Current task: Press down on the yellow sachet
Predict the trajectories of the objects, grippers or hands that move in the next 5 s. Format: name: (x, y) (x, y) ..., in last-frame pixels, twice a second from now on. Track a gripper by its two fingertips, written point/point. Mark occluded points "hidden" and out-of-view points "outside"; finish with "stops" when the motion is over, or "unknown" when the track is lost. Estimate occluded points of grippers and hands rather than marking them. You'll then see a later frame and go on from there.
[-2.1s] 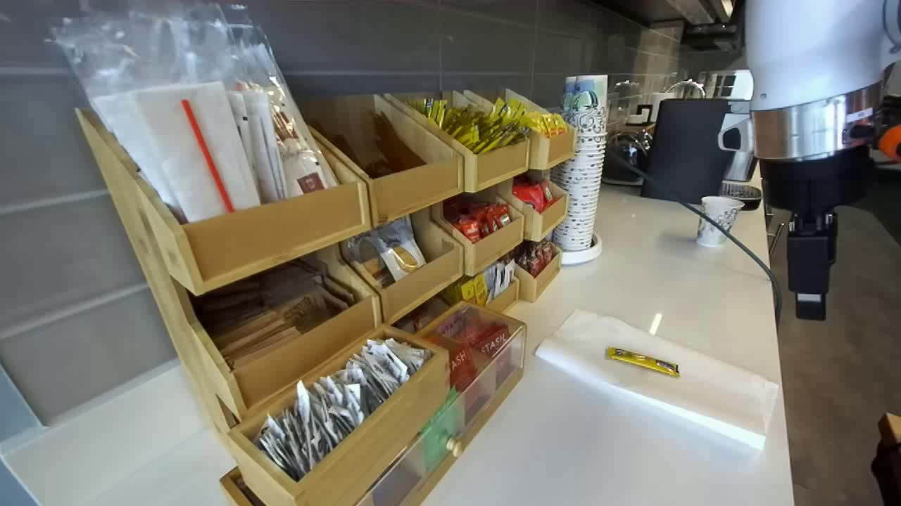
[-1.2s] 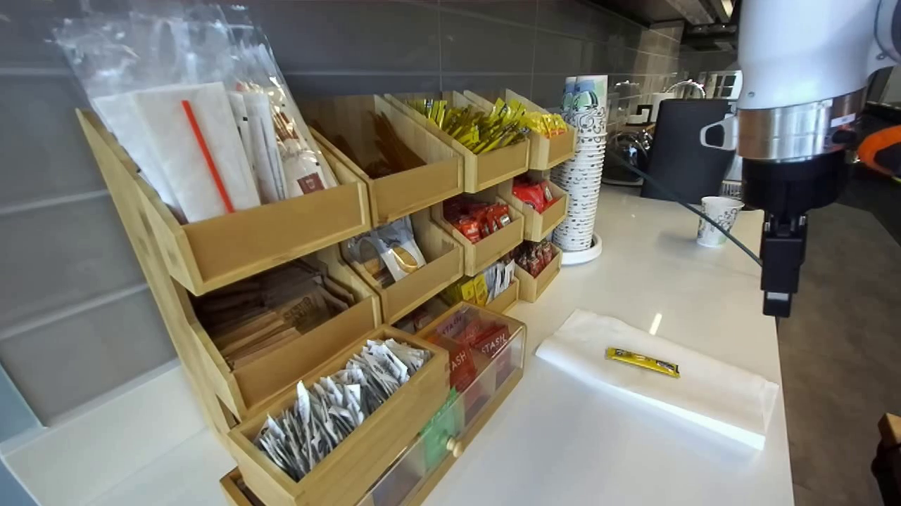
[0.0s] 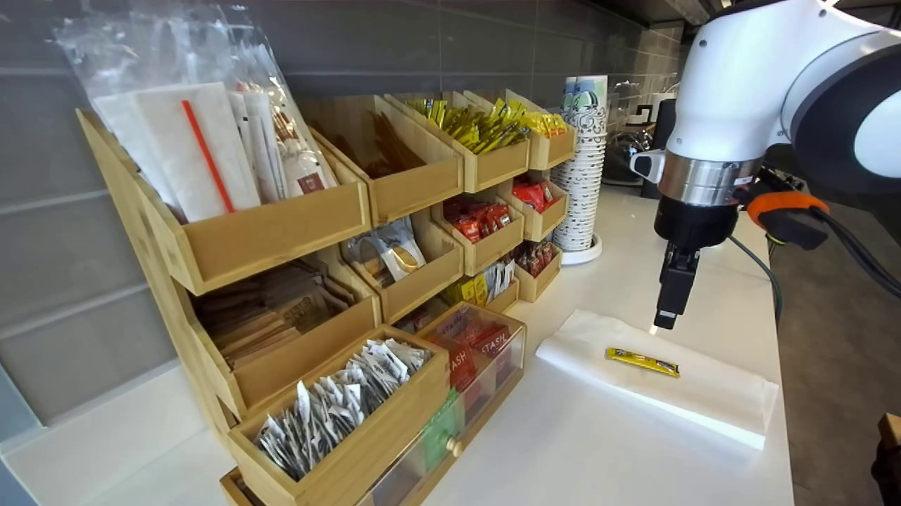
gripper: (670, 286)/(662, 324) (670, 286)/(662, 324) (668, 286)/(660, 323) (664, 293)/(653, 327) (663, 312)/(651, 344) (661, 333)/(654, 353) (657, 345)/(657, 346) (654, 346)/(654, 346) (642, 353)/(642, 354) (640, 361)/(640, 361) (641, 360)/(641, 361)

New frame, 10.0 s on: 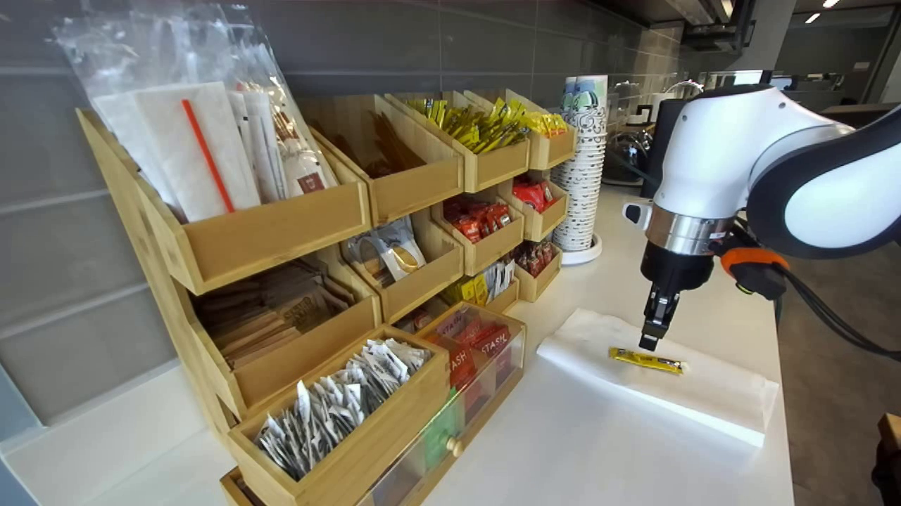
gripper: (647, 346)/(647, 346) (654, 352)/(654, 352) (657, 358)/(656, 358) (657, 362)/(656, 362) (656, 363)/(656, 363) (656, 363)/(656, 363) (655, 360)/(655, 360) (655, 346)/(654, 353) (668, 329)/(664, 354) (688, 320)/(684, 356) (699, 311)/(696, 347)

